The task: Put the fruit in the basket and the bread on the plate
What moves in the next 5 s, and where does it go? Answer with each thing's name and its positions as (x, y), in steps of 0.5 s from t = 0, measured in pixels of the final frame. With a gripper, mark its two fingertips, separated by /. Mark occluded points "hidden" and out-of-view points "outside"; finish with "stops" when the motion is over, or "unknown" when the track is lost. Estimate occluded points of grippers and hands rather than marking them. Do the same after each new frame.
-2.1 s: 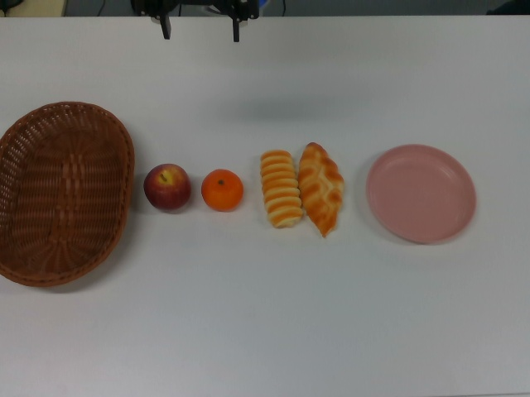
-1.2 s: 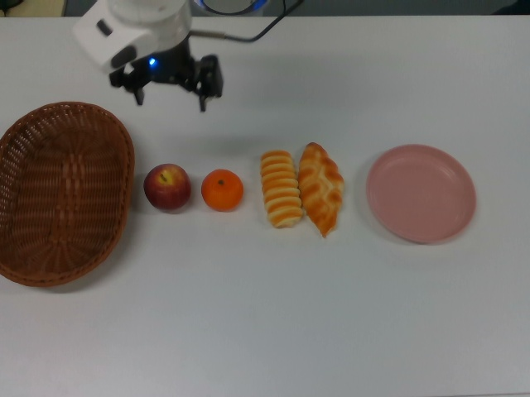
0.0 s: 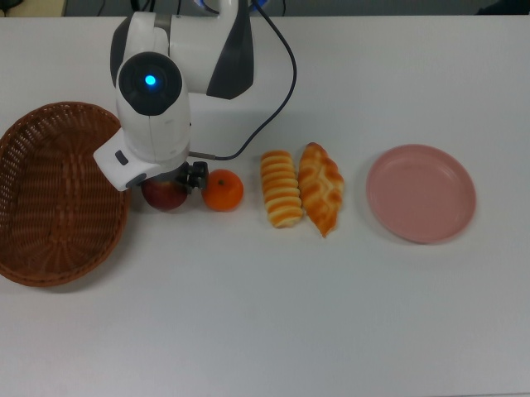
red apple: (165, 188) (164, 186) (122, 171) (69, 176) (72, 219) stops
ridged bread roll: (281, 189) (281, 189) (281, 189) (281, 189) (281, 189) (281, 189) (281, 189) (281, 189) (281, 189) (278, 185) (274, 179)
gripper: (140, 182)/(188, 190) (143, 184)/(187, 191) (117, 152)/(169, 165) (35, 172)/(83, 192) (49, 211)/(93, 228) (39, 211)/(88, 231) (143, 188)/(195, 202) (238, 173)/(287, 177) (261, 175)/(308, 176) (268, 177)/(293, 179) (271, 168)/(279, 169)

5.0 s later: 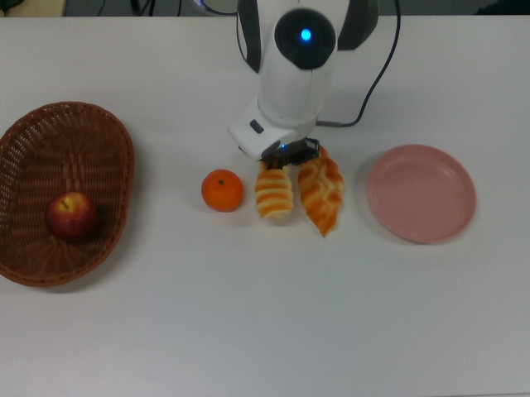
ridged bread roll: (274, 179) (359, 163) (399, 197) (407, 208) stops
orange: (222, 190) (222, 190) (222, 190) (222, 190) (222, 190) (222, 190) (221, 191) (240, 179) (207, 143) (130, 136) (69, 158)
gripper: (271, 168)/(279, 169) (349, 152)/(357, 152) (394, 186)/(400, 186) (383, 182)/(418, 180) (289, 140)/(341, 151) (195, 152)/(245, 159) (200, 183)/(247, 187) (205, 188)/(245, 192) (229, 134)/(275, 137) (83, 107)/(128, 114) (47, 148)/(86, 158)

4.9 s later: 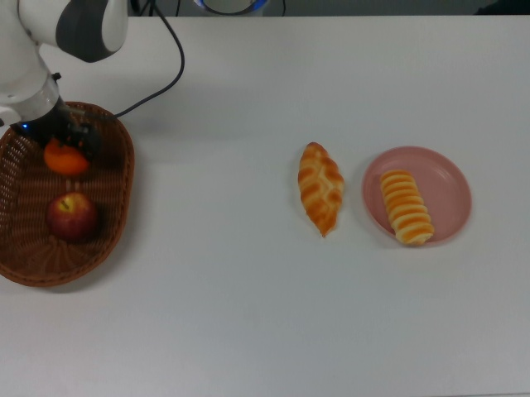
orange: (67, 156) (83, 175) (81, 167) stops
pointed braided bread: (320, 189) (320, 189) (320, 189) (320, 189) (321, 188) (321, 187) (315, 186) (323, 181) (416, 160) (440, 182) (437, 184)
gripper: (50, 147)/(89, 157) (45, 147)/(93, 158) (162, 133)/(214, 135) (282, 150)/(332, 148) (286, 175)/(333, 176) (297, 176)/(329, 176) (308, 177)/(316, 177) (306, 168)/(313, 168) (408, 146)/(415, 144) (434, 167)/(442, 164) (424, 168)/(461, 162)

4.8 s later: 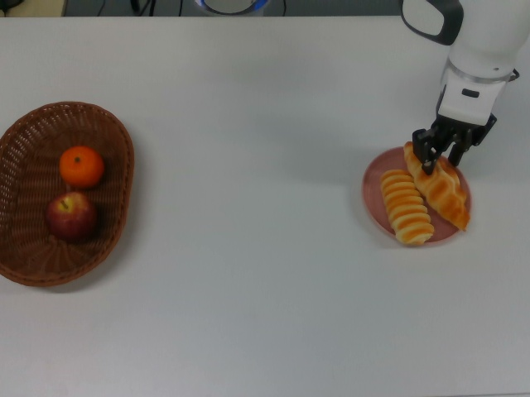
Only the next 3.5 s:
gripper: (430, 171)/(454, 163) (363, 147)/(415, 151) (256, 60)/(315, 60) (208, 18)/(268, 23) (199, 35)/(258, 41) (197, 34)/(257, 40) (185, 31)/(246, 39) (184, 30)/(245, 38)

